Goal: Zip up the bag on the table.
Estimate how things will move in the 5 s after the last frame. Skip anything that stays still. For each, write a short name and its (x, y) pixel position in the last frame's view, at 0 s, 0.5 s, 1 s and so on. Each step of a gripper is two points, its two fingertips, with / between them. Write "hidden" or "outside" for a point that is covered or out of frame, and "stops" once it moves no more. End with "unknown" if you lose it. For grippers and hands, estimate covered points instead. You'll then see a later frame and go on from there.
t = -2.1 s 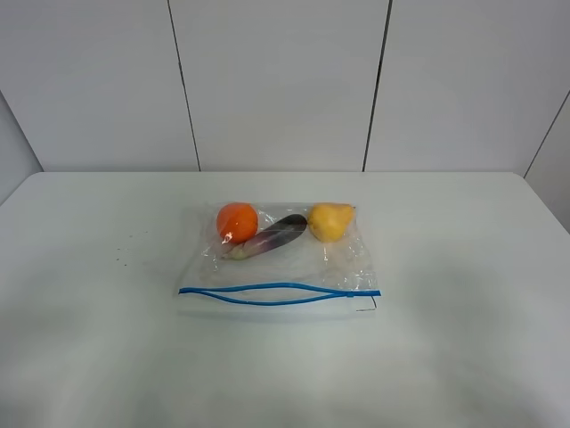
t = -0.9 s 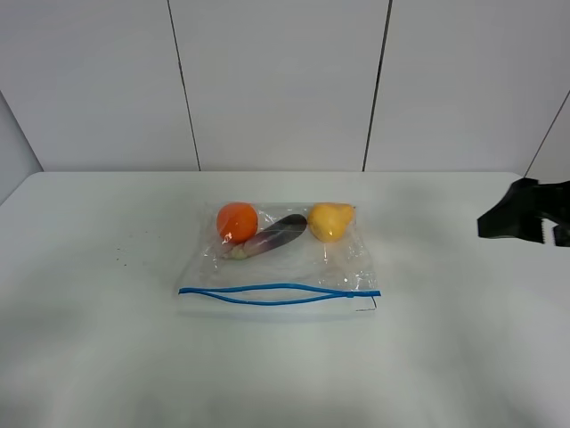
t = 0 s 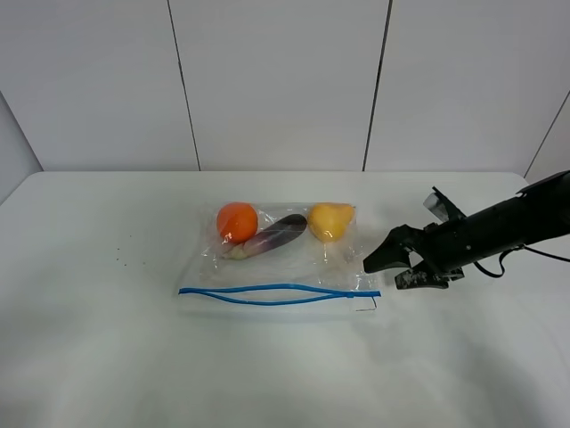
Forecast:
clear zip bag of produce with blue zipper: (280, 253) (280, 253) (279, 251) (276, 247) (274, 242) (272, 235) (270, 225) (270, 222) (270, 221) (270, 216) (270, 213)
right gripper: (364, 267)/(395, 282) (355, 267)/(380, 282) (349, 266)/(368, 281) (349, 264)/(363, 275) (349, 262)/(358, 270) (349, 255)/(354, 260) (350, 239)/(354, 245) (350, 235)/(354, 241) (350, 233)/(353, 240) (349, 226)/(352, 233) (348, 220)/(351, 228)

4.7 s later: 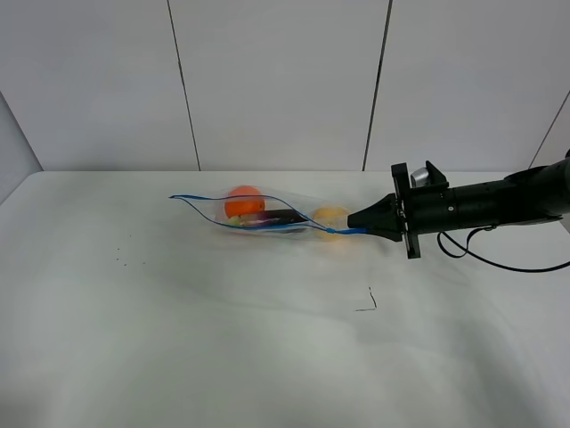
left gripper: outside (76, 124)/(46, 144) (203, 153)/(186, 185) (290, 176)/(290, 217) (313, 186)/(321, 230) (316, 191)/(325, 234) (320, 195)/(329, 235) (326, 196)/(331, 233) (332, 197)/(334, 232) (335, 202)/(335, 230) (335, 210)/(335, 223)

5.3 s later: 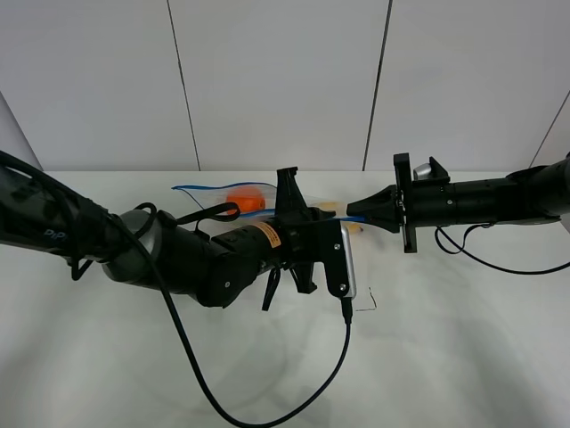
left gripper: (336, 214)/(336, 218) (327, 209)/(327, 213) (275, 197)/(276, 201) (231, 196)/(232, 201) (210, 195)/(211, 199) (195, 192)/(196, 196) (180, 190)/(181, 194) (162, 187)/(172, 201) (135, 192)/(159, 217) (111, 196)/(151, 226) (98, 203)/(150, 223)

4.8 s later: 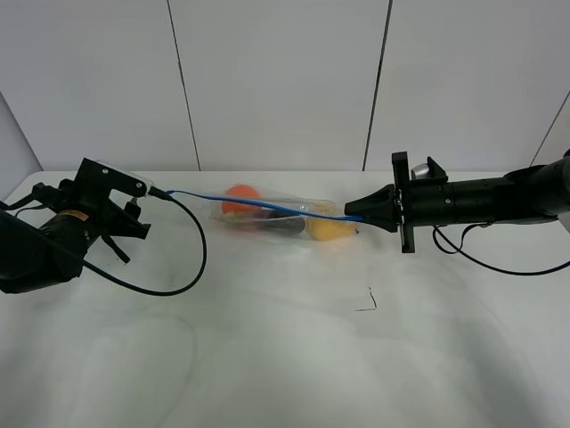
left gripper: (102, 196)/(150, 226) (95, 210)/(150, 220) (117, 212)/(148, 210) (81, 221)/(124, 219) (46, 236)/(98, 235) (15, 292)/(59, 292) (0, 337)/(32, 337) outside outside outside outside
right gripper: (345, 210)/(348, 218) (345, 210)/(348, 218) (345, 210)/(348, 218) (345, 210)/(348, 218) (345, 210)/(348, 218) (345, 210)/(348, 218) (345, 210)/(348, 218) (345, 210)/(348, 218) (345, 210)/(348, 218) (345, 210)/(348, 218) (340, 204)/(355, 243)

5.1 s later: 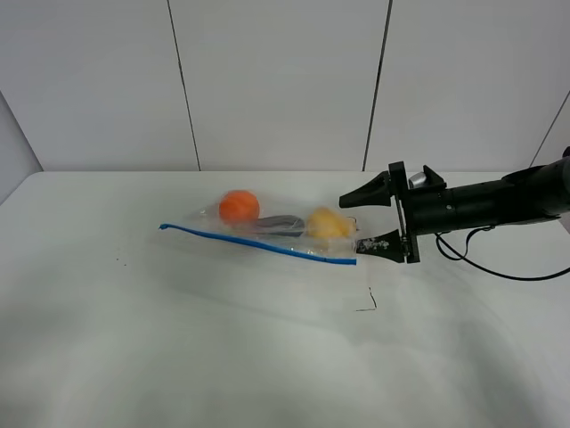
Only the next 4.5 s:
clear zip bag of produce with blue zipper: (269, 226) (269, 254) stops
right gripper: (339, 202)/(356, 247) (386, 214)/(432, 231) (431, 197)/(484, 202) (465, 270)/(530, 269) (501, 341)/(568, 334) (535, 366)/(568, 362) (561, 355)/(568, 352) (558, 355)/(568, 352) outside outside

